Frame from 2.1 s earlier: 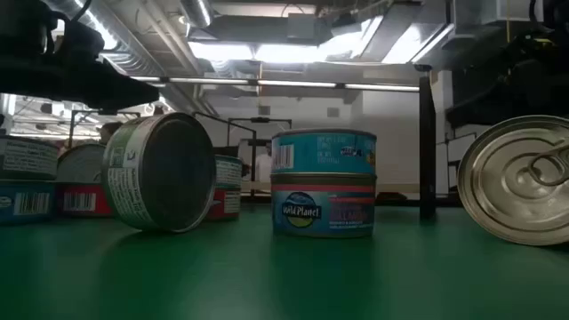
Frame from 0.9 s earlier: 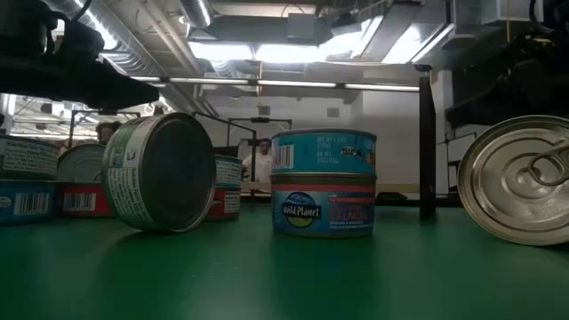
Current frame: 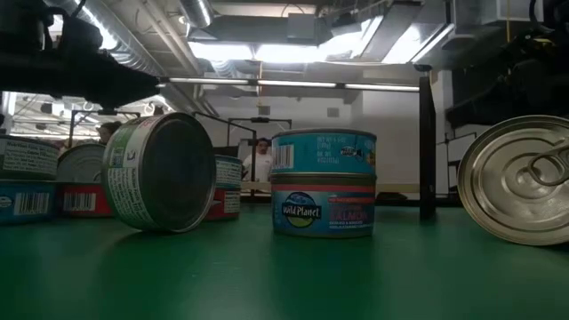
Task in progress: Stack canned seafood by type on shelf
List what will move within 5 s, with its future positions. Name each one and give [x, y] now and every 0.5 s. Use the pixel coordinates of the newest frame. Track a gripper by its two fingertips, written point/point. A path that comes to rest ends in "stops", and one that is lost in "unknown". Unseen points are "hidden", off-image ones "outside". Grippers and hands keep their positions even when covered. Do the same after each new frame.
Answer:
blue pull-tab can: [86, 167] [86, 167] [86, 167] [86, 167] [86, 167] [86, 167] [105, 162] [180, 124] [256, 113] hidden hidden
robot's left gripper: [161, 89]/[159, 80] [160, 60]/[157, 46] [154, 82]/[150, 68] [122, 137]/[112, 128] [104, 147]/[94, 140] [98, 162]/[88, 157] [105, 159]/[102, 155] [182, 112]/[187, 101] [240, 111]/[250, 96] [283, 149]/[290, 134] [279, 169]/[287, 154]
robot's right gripper: [450, 113]/[450, 116] [447, 96]/[447, 102] stops

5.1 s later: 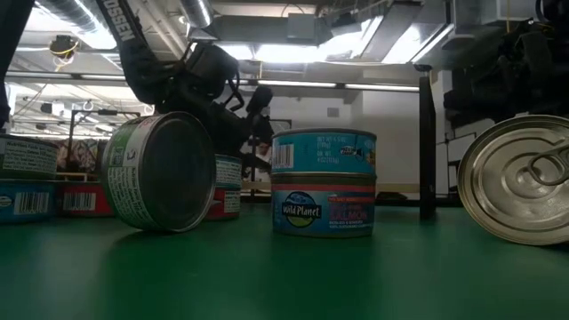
robot's left gripper: [278, 172]/[286, 156] [277, 177]/[290, 153] [273, 177]/[284, 155] [268, 177]/[279, 156] [271, 169]/[283, 147] [284, 115]/[292, 84] [275, 77]/[276, 38] [225, 75]/[233, 31] [180, 52]/[194, 9] [150, 95]/[181, 53] [141, 116]/[182, 63]
robot's right gripper: [448, 92]/[447, 100] [448, 92]/[447, 100] [448, 92]/[447, 100] [448, 92]/[447, 100] [448, 92]/[447, 100] [449, 101]/[448, 108] [451, 93]/[448, 101] [453, 79]/[448, 90] stops

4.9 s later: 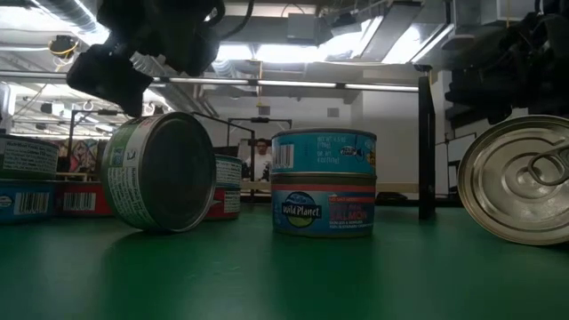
green and white can: [159, 172] [163, 172] [171, 167] [193, 145] [216, 123] [257, 115] [258, 132] [239, 136] [224, 119] [231, 109] [243, 126]
teal can with fish logo: [324, 153] [324, 153] [324, 153] [324, 153] [324, 153] [335, 153] [340, 153] stops
Wild Planet salmon can: [324, 206] [324, 206] [324, 206] [324, 206] [324, 206] [335, 206] [340, 206] stops
robot's left gripper: [136, 113]/[176, 62] [139, 141]/[183, 94] [140, 161]/[191, 119] [138, 161]/[170, 135] [198, 107]/[220, 80] [258, 103]/[273, 82] [240, 131]/[254, 116] [230, 140]/[243, 128] [213, 106]/[227, 93] [215, 117]/[231, 100] [232, 134]/[243, 116]

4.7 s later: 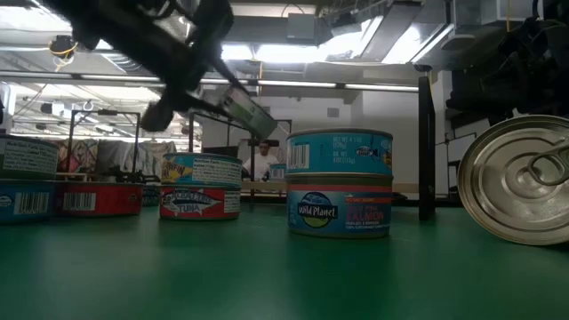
green and white can: [249, 113] [238, 134] [236, 153] [233, 162] [230, 164] [231, 164] [233, 164] [234, 164] stops
robot's left gripper: [237, 118]/[249, 99] [232, 138]/[242, 122] [236, 155]/[246, 141] [230, 173]/[241, 158] [227, 175]/[238, 160] [230, 174]/[242, 159] [231, 175]/[242, 160] [230, 175]/[242, 160] [236, 166]/[250, 146] [233, 172]/[251, 143] [235, 171]/[248, 143]

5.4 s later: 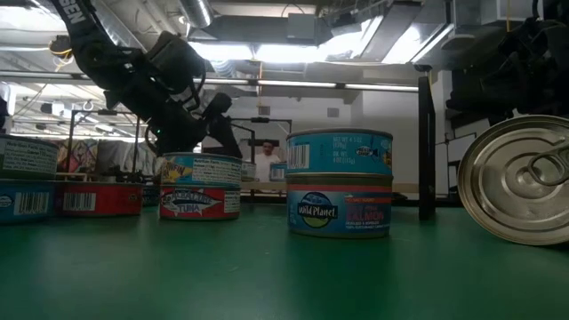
robot's left gripper: [224, 186]/[242, 159] [226, 183]/[240, 158] [231, 181]/[244, 157] [235, 180]/[252, 153] [246, 135]/[263, 95] [238, 115]/[249, 63] [211, 135]/[220, 89] [173, 167]/[189, 136] [169, 183]/[187, 154] [173, 180]/[192, 148] [174, 180]/[192, 150]
robot's right gripper: [454, 90]/[450, 100] [454, 90]/[450, 100] [454, 90]/[450, 100] [454, 90]/[450, 99] [454, 90]/[450, 100] [454, 90]/[450, 100] [454, 90]/[450, 100] [454, 90]/[450, 99] [454, 89]/[449, 98] [456, 71]/[450, 83] [470, 27]/[457, 43]

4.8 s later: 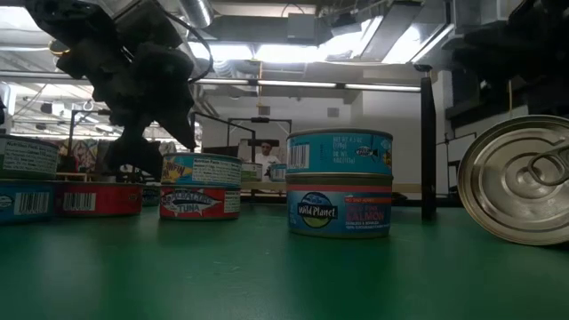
blue and yellow can: [202, 170] [203, 169] [204, 169] [212, 160] [235, 137] [257, 114] [275, 99] [286, 100] [293, 119] [296, 140] [292, 143]
robot's left gripper: [173, 180]/[191, 148] [171, 194]/[190, 166] [177, 184]/[188, 167] [186, 171]/[187, 169] [193, 166]/[193, 166] [230, 130]/[230, 130] [254, 108]/[254, 108] [259, 103]/[259, 103] [281, 122]/[281, 122] [272, 139]/[273, 139] [269, 146]/[269, 146]
robot's right gripper: [469, 29]/[457, 45] [470, 28]/[457, 44] [469, 33]/[457, 49] [469, 35]/[457, 50] [469, 35]/[457, 50] [469, 35]/[457, 50] [469, 33]/[457, 48] [469, 33]/[457, 48] [460, 41]/[451, 55] stops

